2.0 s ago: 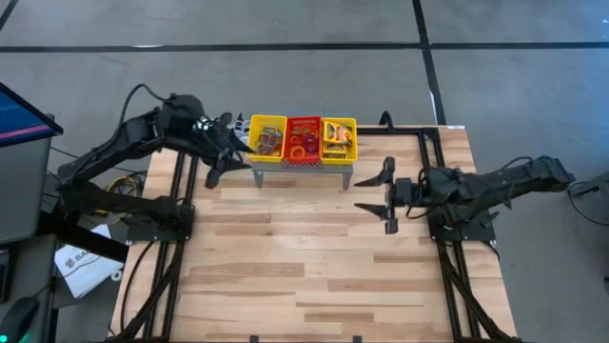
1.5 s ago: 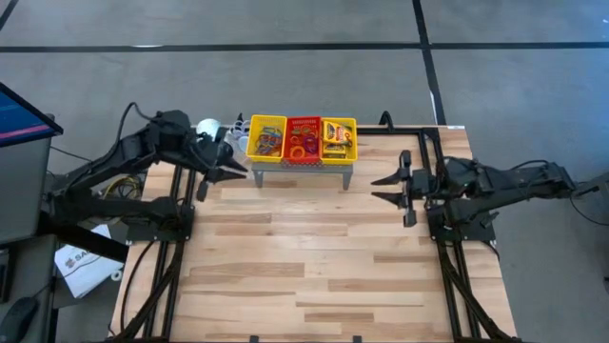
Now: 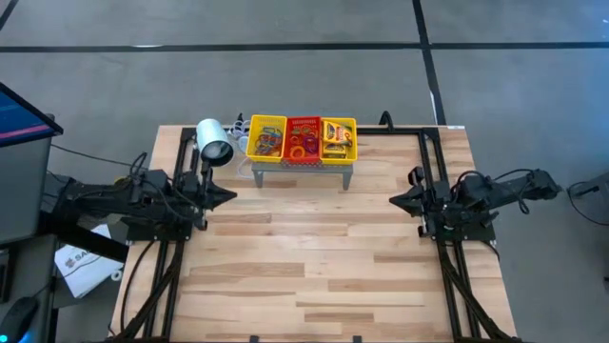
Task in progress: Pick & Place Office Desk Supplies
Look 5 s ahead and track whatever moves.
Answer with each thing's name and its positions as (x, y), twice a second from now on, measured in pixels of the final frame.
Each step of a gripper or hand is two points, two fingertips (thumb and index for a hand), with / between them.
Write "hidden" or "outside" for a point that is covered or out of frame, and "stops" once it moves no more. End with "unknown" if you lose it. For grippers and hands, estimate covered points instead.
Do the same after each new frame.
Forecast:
robot's left gripper: (238, 195)/(238, 195) (226, 199)/(226, 199) (224, 203)/(224, 203) (225, 207)/(225, 207) (231, 211)/(231, 211) (236, 216)/(236, 216) (236, 219)/(236, 219) stops
robot's right gripper: (388, 200)/(388, 200) (397, 208)/(397, 208) (398, 211)/(398, 211) (394, 216)/(394, 216) (387, 220)/(387, 220) stops

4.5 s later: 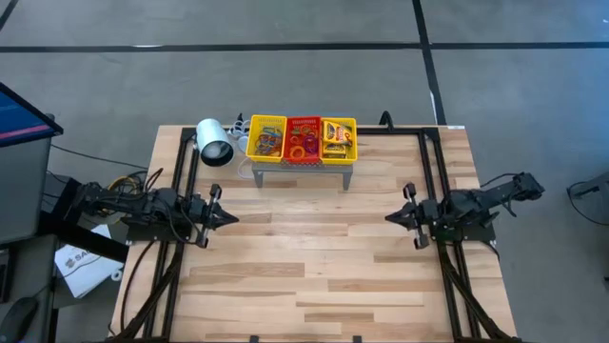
human hand: outside outside outside outside outside outside outside outside (0, 332)/(13, 318) (0, 322)/(14, 310) (0, 317)/(15, 305)

